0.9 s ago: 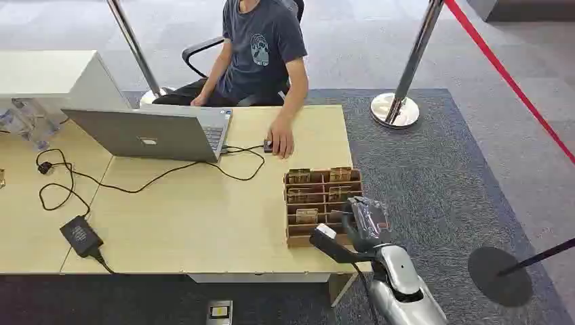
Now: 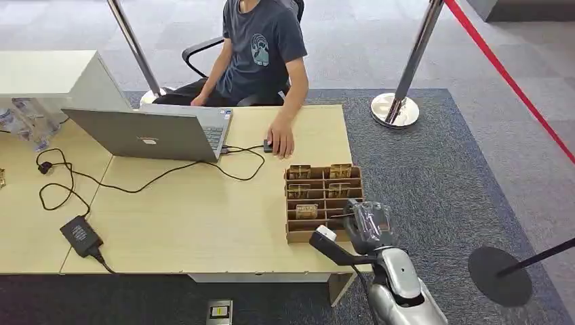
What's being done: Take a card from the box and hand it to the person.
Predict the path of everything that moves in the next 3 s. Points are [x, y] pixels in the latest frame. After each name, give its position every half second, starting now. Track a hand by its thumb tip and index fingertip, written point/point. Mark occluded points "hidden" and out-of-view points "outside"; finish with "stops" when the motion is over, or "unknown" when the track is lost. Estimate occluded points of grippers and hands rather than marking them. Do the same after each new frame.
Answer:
small gold card: [341, 215] [341, 217] [341, 218] [342, 215] [344, 206] [346, 194] [328, 163]
robot hand: [347, 219]/[347, 210] [349, 221]/[349, 213] [349, 222]/[349, 214] [351, 219]/[349, 210] [353, 211]/[352, 203] [357, 201]/[357, 192] [340, 170]/[339, 161]

